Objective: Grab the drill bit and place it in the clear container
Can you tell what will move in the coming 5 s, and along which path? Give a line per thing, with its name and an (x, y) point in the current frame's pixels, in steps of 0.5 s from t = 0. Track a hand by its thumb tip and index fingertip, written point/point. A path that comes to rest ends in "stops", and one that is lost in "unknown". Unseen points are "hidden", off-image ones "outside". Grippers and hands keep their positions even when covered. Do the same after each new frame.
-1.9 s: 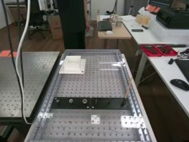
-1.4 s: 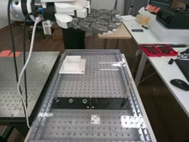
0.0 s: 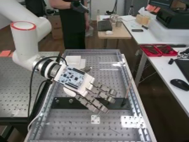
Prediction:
white and grey robot hand: (91, 68)/(116, 93) (94, 68)/(118, 92) (95, 69)/(118, 91) (95, 70)/(118, 92) (97, 76)/(118, 96) (102, 83)/(116, 96) (108, 88)/(115, 94) (111, 87)/(116, 91) (112, 89)/(116, 92) (112, 91)/(116, 93) (112, 92)/(116, 94)
human hand in black glove on the left: (85, 7)/(89, 11) (85, 6)/(89, 10) (85, 6)/(90, 10) (86, 7)/(90, 11) (86, 8)/(91, 12) (88, 9)/(93, 14) (90, 11)/(95, 15) (91, 11)/(96, 14) (91, 12)/(96, 15) (91, 13)/(96, 16) (92, 14)/(96, 17)

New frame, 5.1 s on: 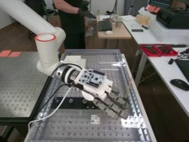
white and grey robot hand: (112, 93)/(115, 94) (112, 94)/(115, 95) (112, 94)/(115, 95) (112, 94)/(115, 95) (112, 94)/(115, 95) (112, 94)/(115, 95) (112, 94)/(115, 95) (112, 94)/(115, 96) (113, 87)/(116, 89) (107, 67)/(111, 68) (102, 55)/(106, 55)
human hand in black glove on the left: (92, 14)/(96, 18) (92, 15)/(96, 18) (92, 15)/(96, 18) (92, 15)/(96, 18) (92, 15)/(97, 18) (92, 15)/(97, 18) (92, 15)/(97, 18) (92, 15)/(97, 18) (92, 9)/(97, 11) (88, 2)/(93, 4) outside

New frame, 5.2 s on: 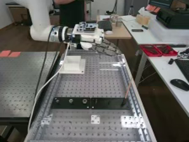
thin drill bit: (100, 54) (101, 49) (103, 51) (105, 58) (105, 61) (105, 61) (106, 61) (105, 63) stops
white and grey robot hand: (101, 50)/(104, 50) (101, 46)/(105, 46) (104, 48)/(107, 48) (106, 54)/(109, 55) (106, 58)/(109, 58) (106, 58)/(109, 59) (105, 58)/(111, 59) (105, 54)/(117, 54) (103, 48)/(118, 47) (101, 41)/(118, 41) (98, 34)/(117, 34)
human hand in black glove on the left: outside (91, 0)/(95, 1) (92, 2)/(96, 4) (92, 6)/(97, 9) (92, 7)/(97, 9) (92, 7)/(97, 9) (92, 5)/(97, 8) (92, 2)/(97, 6) outside outside outside

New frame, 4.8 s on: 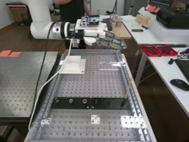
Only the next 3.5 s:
white and grey robot hand: (100, 36)/(118, 37) (96, 29)/(115, 29) (92, 23)/(113, 22) (89, 16)/(111, 14) (85, 9)/(108, 6) (84, 7)/(108, 4) stops

